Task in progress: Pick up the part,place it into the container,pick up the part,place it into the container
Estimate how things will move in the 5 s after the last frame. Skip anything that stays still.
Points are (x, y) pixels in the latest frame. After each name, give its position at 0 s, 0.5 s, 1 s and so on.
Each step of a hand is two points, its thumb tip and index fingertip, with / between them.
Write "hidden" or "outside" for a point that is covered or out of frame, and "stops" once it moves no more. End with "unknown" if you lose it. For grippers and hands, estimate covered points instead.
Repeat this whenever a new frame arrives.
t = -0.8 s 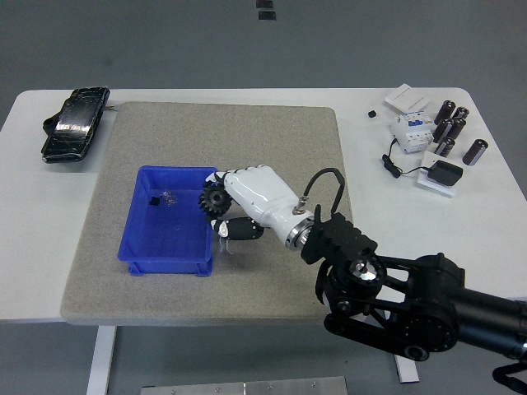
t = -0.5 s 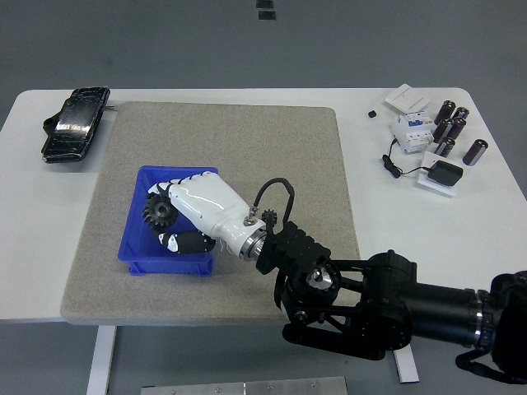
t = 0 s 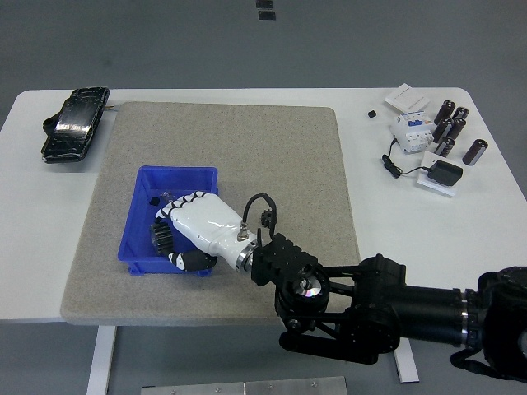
large black gear: (162, 238) (164, 254) stops
small black gear: (268, 219) (268, 219) (268, 219) (268, 219) (268, 219) (269, 217) (267, 218) (231, 208) (190, 216) hidden (198, 249)
white and black robot hand: (165, 253)/(156, 219) (155, 236)/(151, 173) (254, 199)/(260, 159) (254, 223)/(258, 190) (257, 235)/(259, 207) (265, 228)/(264, 208) (264, 227)/(261, 211) (227, 217)/(223, 199) (188, 226)/(181, 208) (173, 237)/(160, 207) (190, 198)/(186, 158)

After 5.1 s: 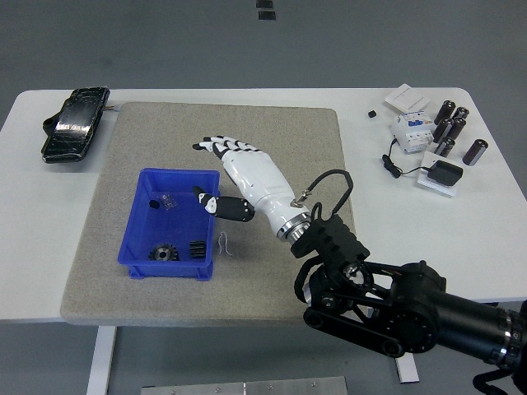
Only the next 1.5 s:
white and black robot hand: (194, 188)/(194, 146) (278, 130)/(288, 101) (380, 122)/(389, 108) (399, 148)/(399, 118)

